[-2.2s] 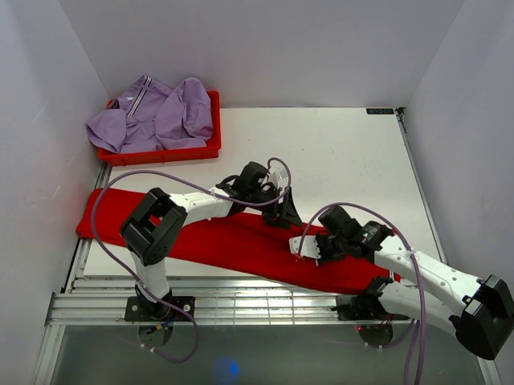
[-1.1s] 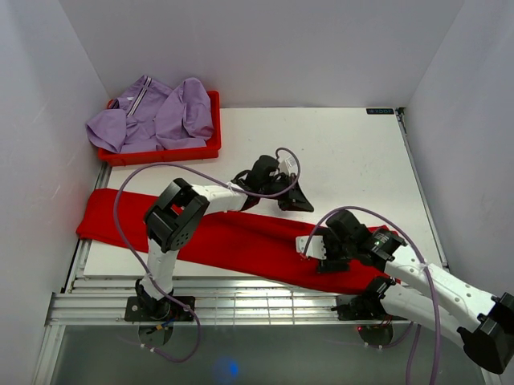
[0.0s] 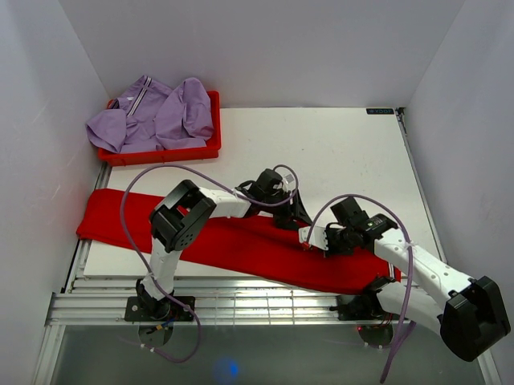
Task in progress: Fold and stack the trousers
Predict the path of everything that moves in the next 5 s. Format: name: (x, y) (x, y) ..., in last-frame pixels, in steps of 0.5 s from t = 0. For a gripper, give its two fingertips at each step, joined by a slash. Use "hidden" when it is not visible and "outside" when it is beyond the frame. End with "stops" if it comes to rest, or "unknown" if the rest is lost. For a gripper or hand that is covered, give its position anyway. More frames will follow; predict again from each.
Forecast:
red trousers: (239, 241) (240, 241) (243, 236) (245, 223) (244, 218) (244, 218) (248, 218) (259, 217) (266, 217) (272, 217) (278, 217)
robot's left gripper: (301, 230)/(313, 225) (315, 225)/(315, 225) (312, 196)/(312, 196) (300, 175)/(300, 175) (298, 172)/(298, 172) (297, 171)/(297, 171) (299, 169)/(299, 169) (259, 144)/(273, 146) (203, 191)/(219, 193) (166, 216)/(183, 208) (108, 217)/(128, 207)
robot's right gripper: (330, 249)/(330, 249) (330, 253)/(330, 250) (338, 257)/(339, 232) (367, 219)/(381, 205) (370, 209)/(383, 207) (380, 212)/(380, 212) (383, 223)/(383, 223) (406, 216)/(406, 216) (375, 199)/(393, 190) (357, 231)/(373, 226) (368, 229)/(387, 225)

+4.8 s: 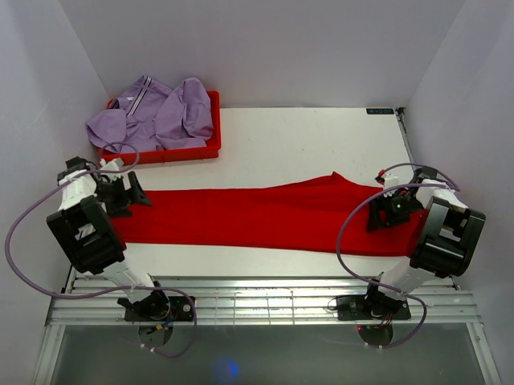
red trousers: (278, 217) (278, 217) (278, 217) (278, 217) (269, 215) (252, 212) (271, 212) (288, 214) (292, 215) stops
robot's left gripper: (133, 214)/(151, 204) (98, 220)/(118, 212) (101, 224)/(116, 220) (107, 226)/(115, 224) (106, 217)/(108, 216) (78, 188)/(80, 188) (181, 178)/(182, 178) (245, 189)/(246, 189) (259, 203)/(261, 203) (257, 209)/(273, 207) (240, 195)/(256, 200)
robot's right gripper: (368, 230)/(385, 225) (371, 226)/(390, 221) (384, 207)/(406, 200) (393, 200)/(418, 193) (393, 202)/(417, 194) (388, 208)/(411, 200) (387, 218)/(409, 213) (386, 222)/(408, 218) (386, 226)/(408, 222) (383, 227)/(405, 223) (337, 189)/(342, 186)

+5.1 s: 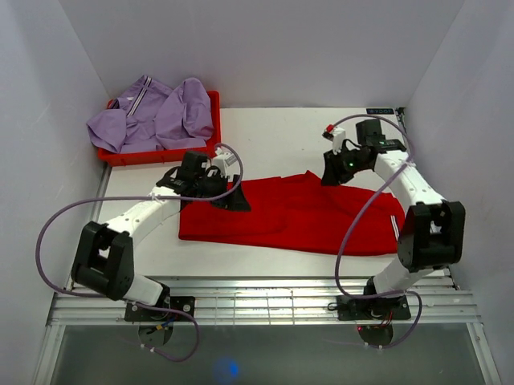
robot's left gripper: (238, 205)/(251, 209) (235, 227)/(248, 230) (234, 227)/(244, 229) (244, 217)/(254, 225) (268, 214)/(280, 226) (276, 213)/(287, 225) (284, 220)/(285, 221) (284, 224)/(284, 224) (283, 231)/(283, 231) (282, 228)/(292, 240) (208, 165)/(224, 169)
robot's right gripper: (321, 183)/(325, 181) (304, 181)/(309, 178) (310, 176)/(310, 176) (312, 158)/(317, 155) (339, 203)/(340, 203) (340, 210)/(340, 210) (340, 210)/(340, 210) (340, 211)/(340, 211) (339, 211)/(339, 211) (337, 208)/(342, 208) (389, 189)/(405, 188)

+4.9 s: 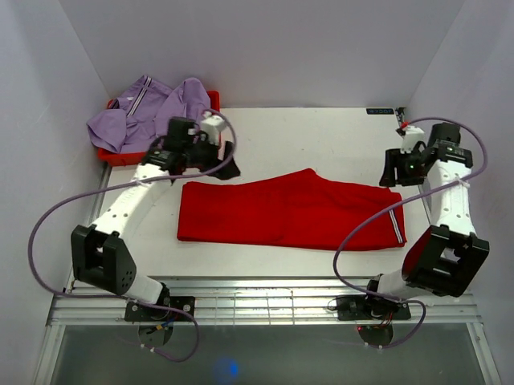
red trousers: (292, 212) (292, 212) (292, 212) (291, 212) (248, 203) (244, 200) (265, 202) (274, 203) (283, 206) (287, 206) (289, 205)
robot's left gripper: (225, 167)/(241, 174) (175, 209)/(186, 203) (181, 219)/(188, 214) (185, 215)/(185, 215) (150, 195)/(150, 195) (150, 180)/(150, 180) (203, 170)/(203, 170) (266, 183)/(266, 183) (306, 200)/(306, 200) (326, 205)/(326, 205) (334, 210)/(334, 210)
robot's right gripper: (381, 183)/(396, 182) (394, 218)/(407, 219) (398, 222)/(411, 222) (401, 226)/(414, 227) (390, 216)/(402, 218) (350, 216)/(360, 220) (343, 218)/(343, 218) stops

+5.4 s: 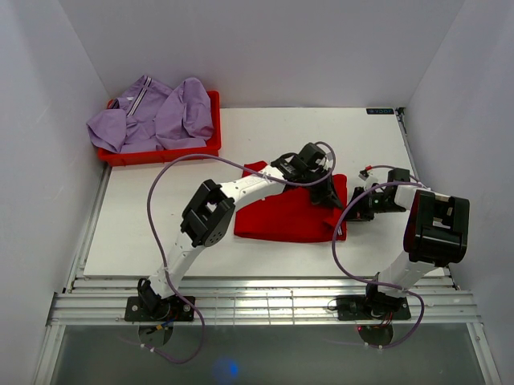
red trousers: (290, 205) (290, 205) (290, 205) (290, 203) (290, 203) (290, 203) (290, 203) (288, 202) (287, 201) (314, 180) (326, 172)
robot's left gripper: (343, 209)/(343, 209) (325, 206)/(341, 201) (264, 174)/(273, 172) (270, 188)/(277, 183) (259, 183)/(267, 178) (203, 150)/(221, 148) (191, 174)/(211, 169) (185, 171)/(206, 166) (180, 169)/(201, 162) (174, 169)/(194, 161) (174, 169)/(194, 161)
robot's right gripper: (338, 218)/(338, 218) (340, 213)/(347, 214) (349, 178)/(361, 174) (322, 211)/(328, 213) (327, 200)/(335, 198) (304, 212)/(307, 210) (347, 234)/(348, 233) (331, 203)/(346, 192) (295, 228)/(309, 213) (322, 200)/(338, 189) (332, 178)/(346, 168)

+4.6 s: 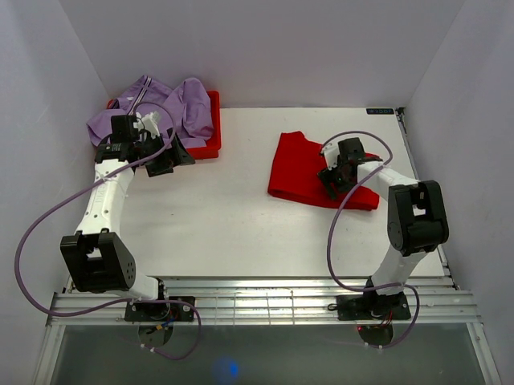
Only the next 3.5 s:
red trousers: (324, 172) (327, 172) (331, 172) (336, 156) (342, 137) (341, 131) stops
robot's left gripper: (174, 169)/(194, 161) (174, 169)/(194, 161) (173, 170)/(193, 162) (168, 173)/(188, 164) (168, 178)/(187, 168) (169, 178)/(187, 168) (163, 161)/(183, 156) (158, 182)/(181, 183)
robot's right gripper: (330, 196)/(347, 185) (326, 180)/(341, 172) (309, 213)/(332, 206) (318, 191)/(341, 189) (326, 167)/(347, 167) (325, 159)/(346, 159) (342, 149)/(366, 144) (350, 214)/(374, 204)

